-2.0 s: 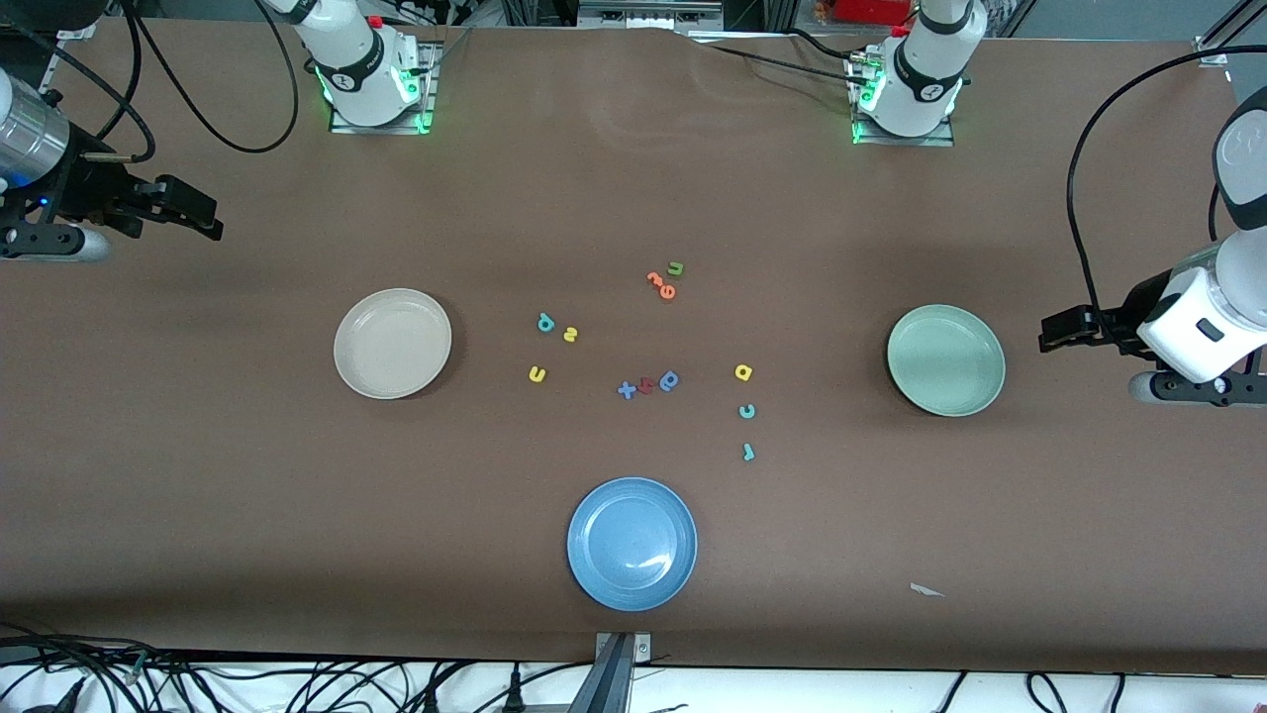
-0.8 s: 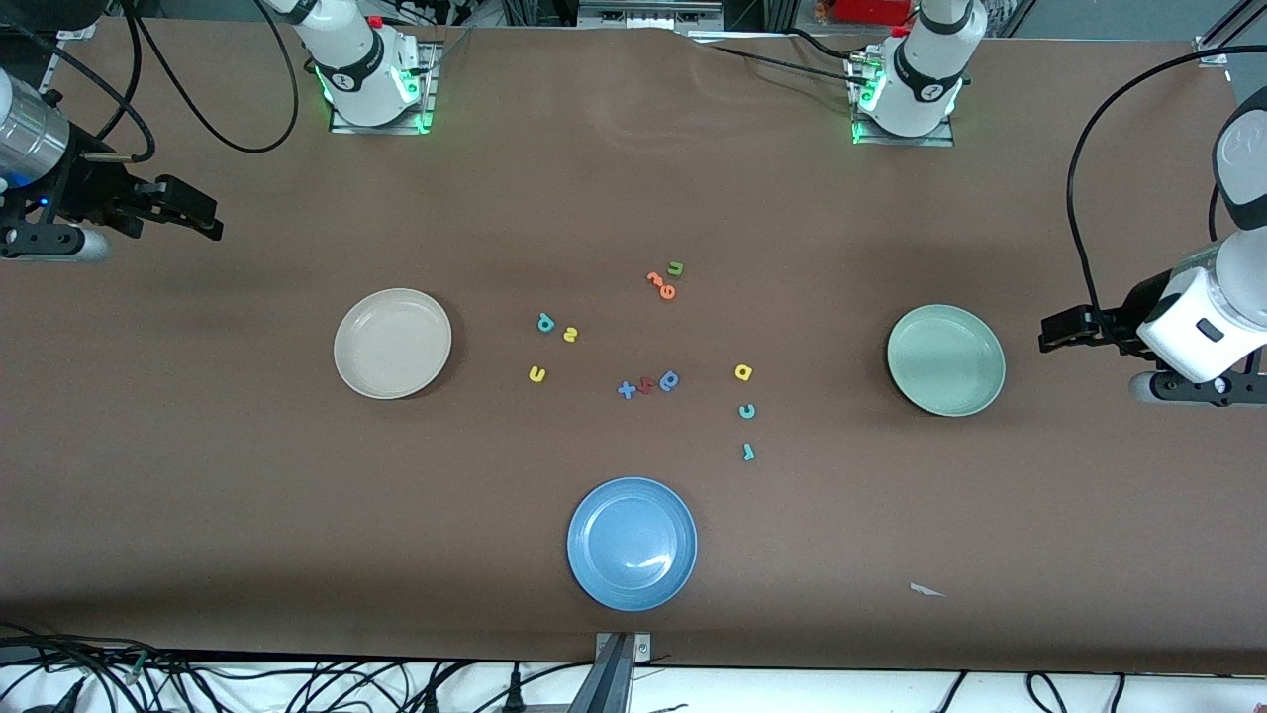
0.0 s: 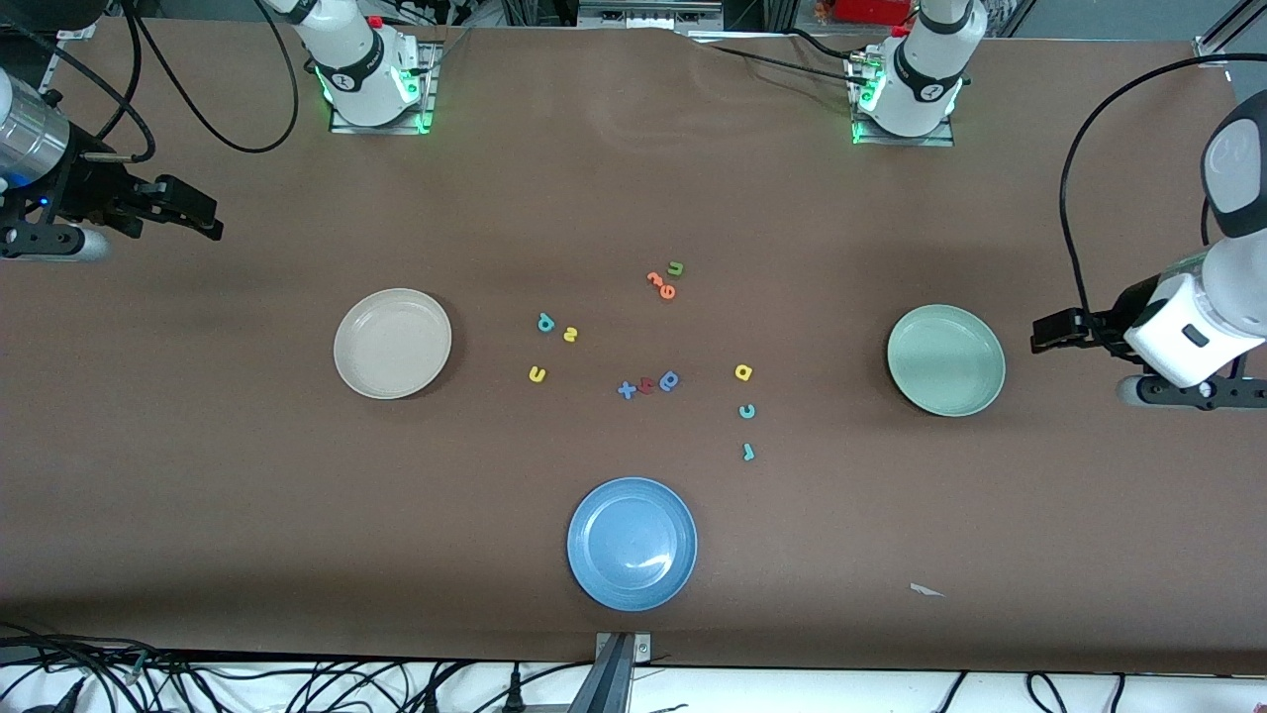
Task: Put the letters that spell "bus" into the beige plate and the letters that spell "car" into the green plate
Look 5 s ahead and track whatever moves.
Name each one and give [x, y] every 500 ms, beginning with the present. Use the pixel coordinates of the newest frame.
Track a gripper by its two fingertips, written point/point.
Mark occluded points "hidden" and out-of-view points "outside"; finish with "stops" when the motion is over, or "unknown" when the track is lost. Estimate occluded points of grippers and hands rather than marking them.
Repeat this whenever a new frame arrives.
robot's left gripper: [1034, 345]/[1105, 347] [952, 354]/[1017, 349] [850, 369]/[909, 356] [777, 383]/[831, 366] [737, 391]/[787, 374] [721, 386]/[769, 370] [721, 388]/[763, 373] [721, 385]/[755, 373] [722, 384]/[750, 374] stops
robot's right gripper: [144, 231]/[217, 234] [145, 231]/[218, 233] [144, 230]/[218, 233] [213, 241]/[285, 237] [355, 322]/[416, 316] [458, 373]/[510, 382] [510, 378]/[545, 391] [518, 373]/[547, 387] [522, 373]/[544, 385] stops

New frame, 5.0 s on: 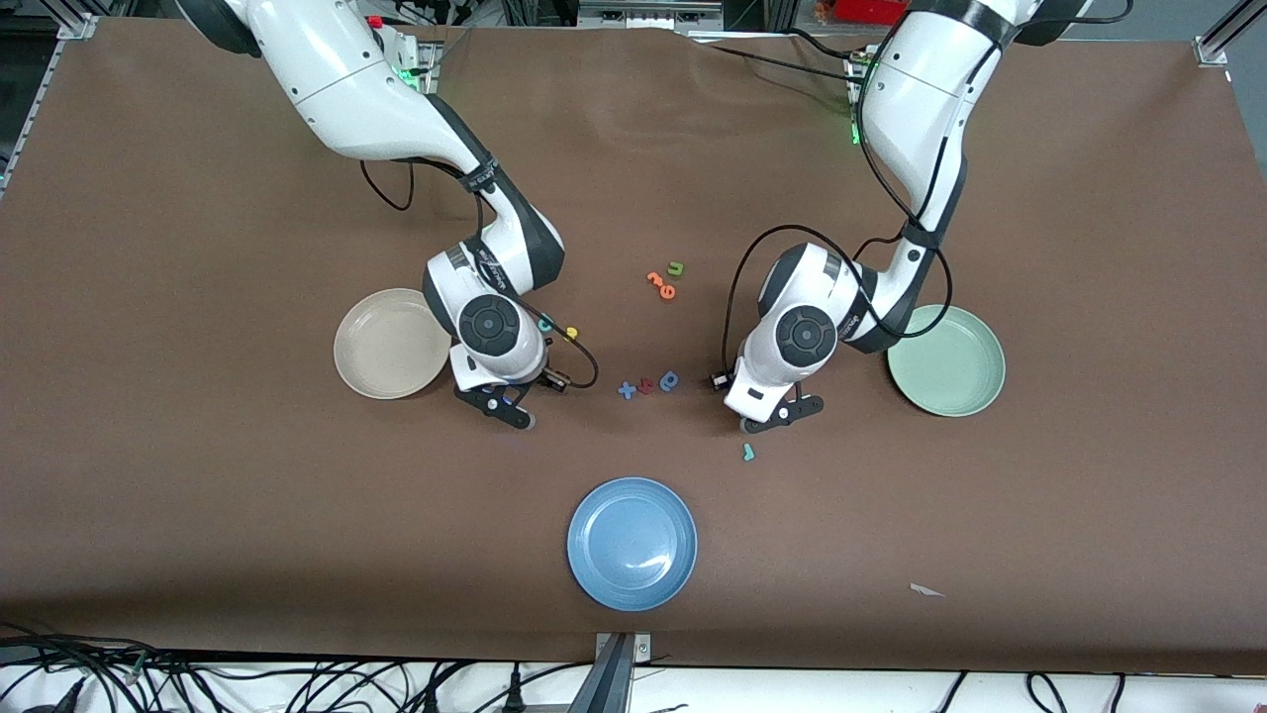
yellow letter a: hidden hidden [870, 358] [929, 362] [916, 367] [909, 370] hidden [909, 370] hidden hidden hidden
robot's left gripper: [727, 382]/[743, 376] [760, 379]/[776, 373] [871, 366]/[888, 362] [927, 367]/[944, 364] [922, 370]/[954, 366] [894, 379]/[946, 372] [798, 398]/[847, 381] [742, 391]/[788, 377] [720, 399]/[763, 386] [727, 413]/[771, 403] [728, 413]/[767, 404]
robot's right gripper: [529, 374]/[542, 380] [524, 368]/[537, 374] [462, 349]/[476, 354] [402, 340]/[417, 343] [409, 327]/[456, 341] [503, 306]/[543, 329] [521, 310]/[544, 337] [523, 310]/[545, 336] [539, 305]/[559, 329] stops

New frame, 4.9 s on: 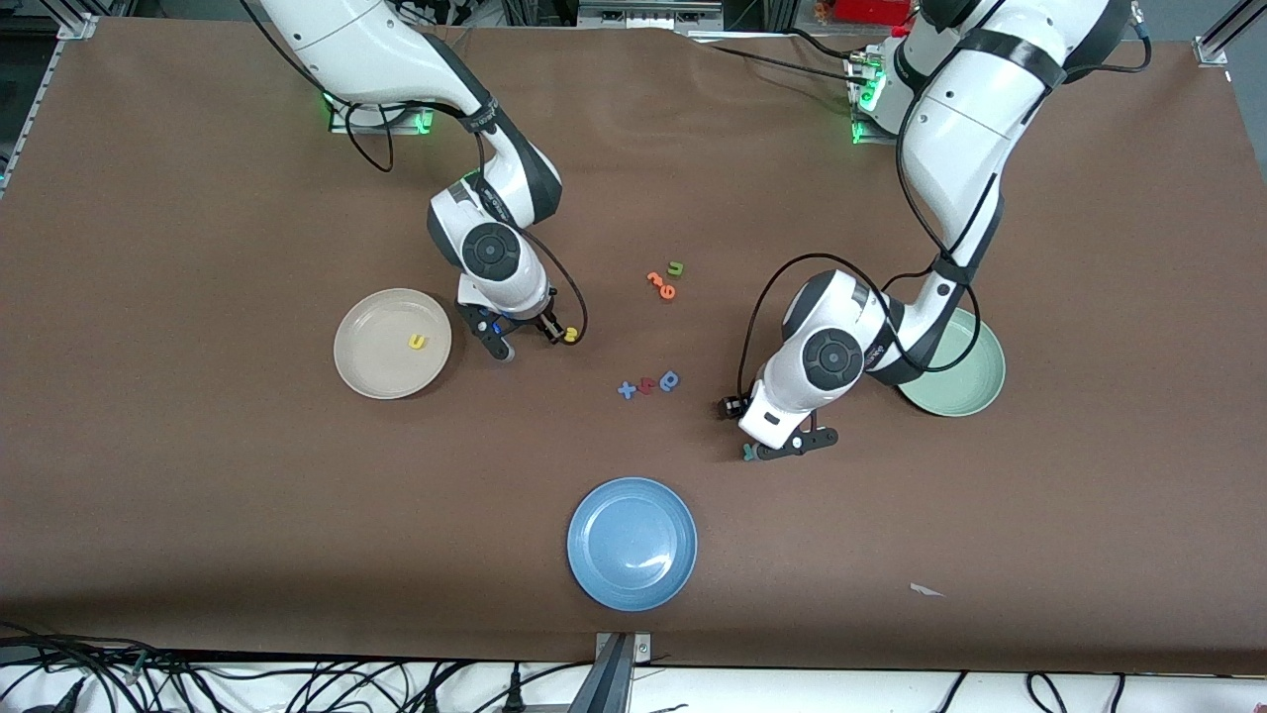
robot's left gripper: [728, 413]/[768, 403] [736, 416]/[771, 410] [726, 412]/[761, 406] [730, 412]/[755, 407] [735, 412]/[750, 409] [755, 408]/[769, 405] [862, 377]/[878, 375] [943, 369]/[959, 368] [939, 366]/[969, 366] [904, 390]/[957, 384] [806, 416]/[858, 398]
robot's right gripper: [533, 311]/[552, 334] [534, 312]/[551, 333] [537, 315]/[549, 330] [533, 317]/[545, 331] [457, 324]/[474, 336] [380, 321]/[399, 329] [370, 309]/[404, 323] [416, 317]/[467, 331] [497, 324]/[547, 332] [550, 332]/[577, 337] [553, 335]/[578, 340]

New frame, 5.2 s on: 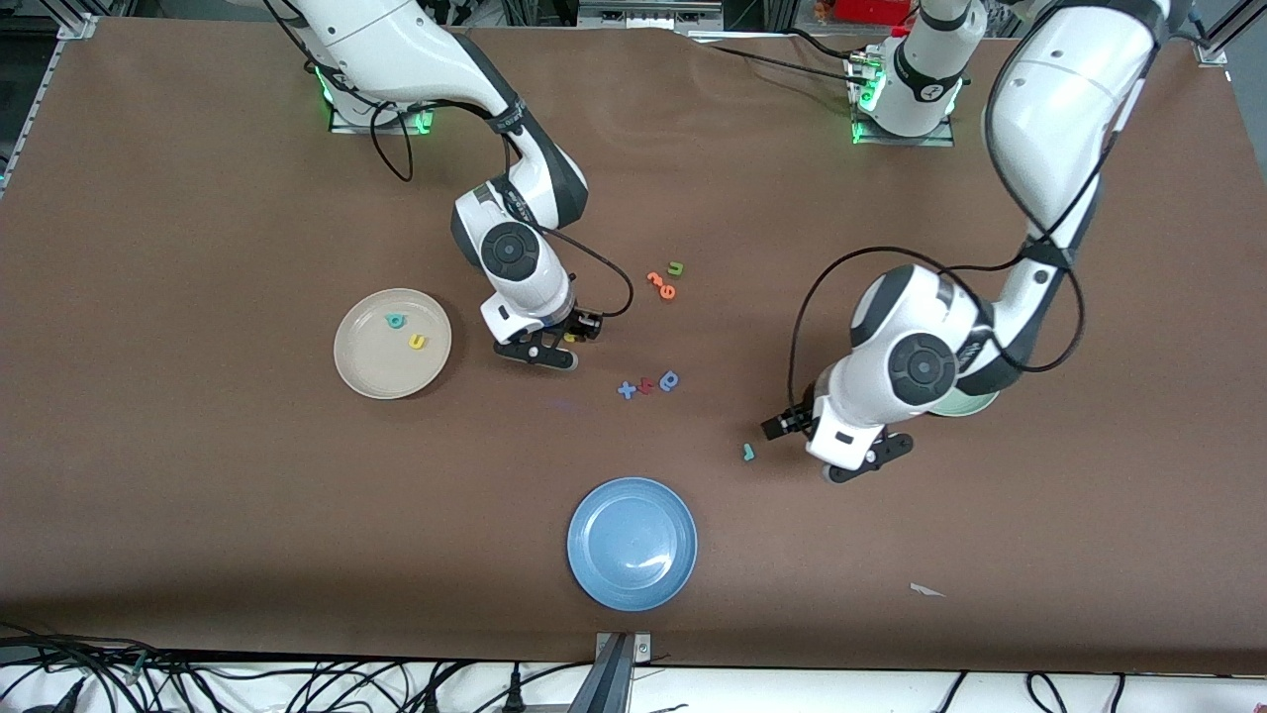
yellow letter s: [570, 335] [570, 335] [570, 335] hidden hidden hidden [378, 356] stops
teal letter r: [748, 452] hidden hidden hidden hidden hidden hidden hidden hidden [930, 351] [930, 351]
robot's left gripper: [774, 427]/[823, 406] [745, 457]/[787, 431] [728, 464]/[766, 437] [728, 454]/[760, 432] [737, 449]/[753, 438] [743, 446]/[748, 443] [772, 438]/[777, 435] [861, 395]/[867, 393] [933, 361]/[938, 360] [933, 343]/[962, 342] [973, 347]/[1032, 343]
robot's right gripper: [556, 332]/[582, 338] [555, 333]/[578, 338] [557, 333]/[578, 337] [562, 336]/[573, 339] [519, 336]/[532, 338] [403, 351]/[416, 350] [367, 350]/[388, 347] [348, 353]/[403, 344] [304, 343]/[367, 333] [215, 328]/[284, 320] [160, 278]/[234, 270]

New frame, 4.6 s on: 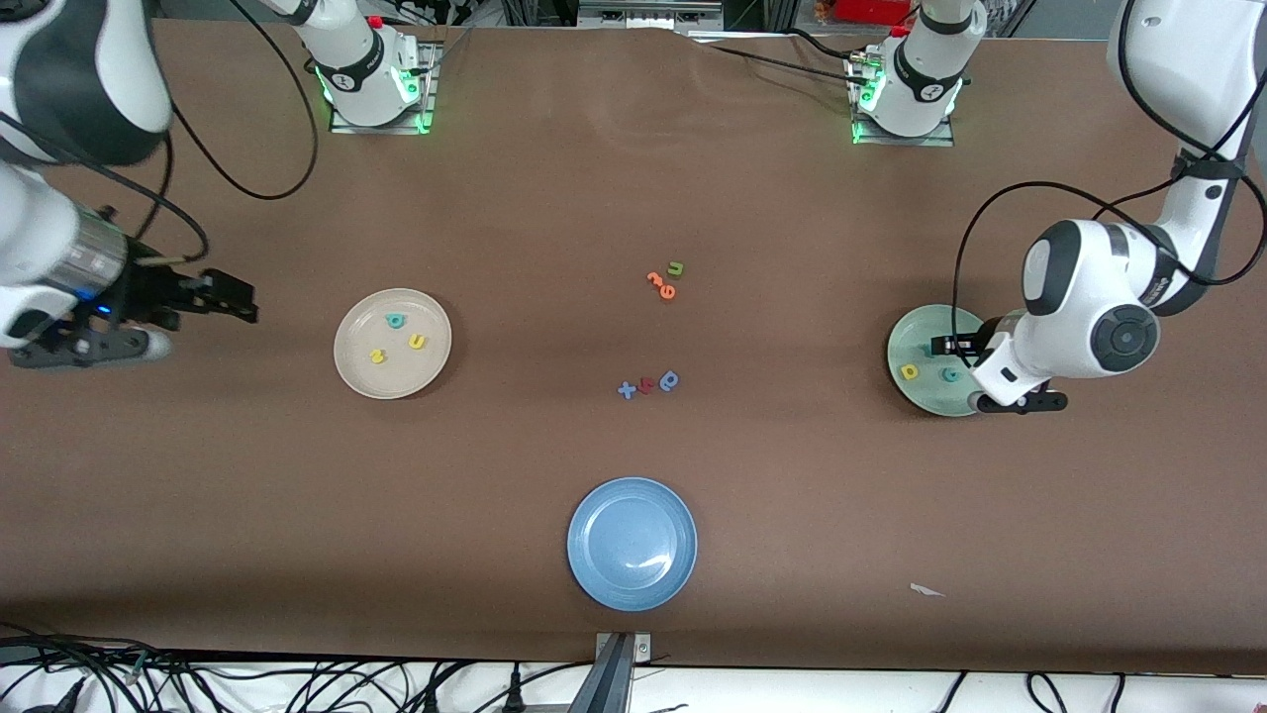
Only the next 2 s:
robot's left gripper: [935, 346]/[972, 344] [987, 340]/[1050, 337] [1034, 331]/[1100, 328] [1056, 324]/[1125, 323] [1058, 322]/[1129, 321]
robot's right gripper: [185, 323]/[256, 316] [164, 273]/[237, 265] [136, 258]/[213, 251] [138, 259]/[215, 252] [148, 255]/[222, 255]

